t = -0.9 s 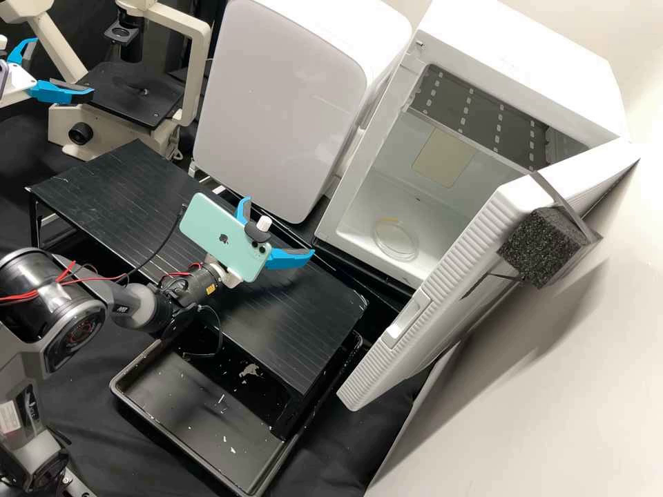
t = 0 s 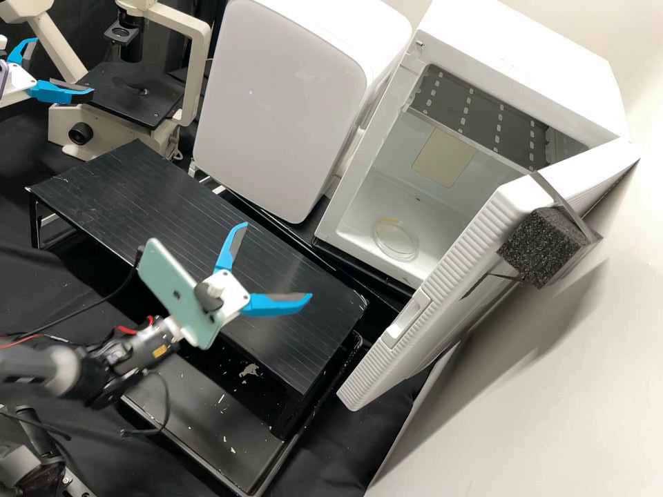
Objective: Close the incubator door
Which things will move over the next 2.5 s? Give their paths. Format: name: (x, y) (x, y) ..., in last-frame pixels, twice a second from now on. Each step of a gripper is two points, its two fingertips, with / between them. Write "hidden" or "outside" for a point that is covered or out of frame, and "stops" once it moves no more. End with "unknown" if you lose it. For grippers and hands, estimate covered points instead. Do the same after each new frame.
white incubator door: (484, 271) (484, 271) (484, 271) (484, 271) (477, 256) (461, 219)
robot's right gripper: (307, 328)/(252, 244) (325, 438)/(300, 320) (354, 469)/(339, 351) (364, 440)/(339, 333) (359, 428)/(331, 322) (307, 335)/(247, 250)

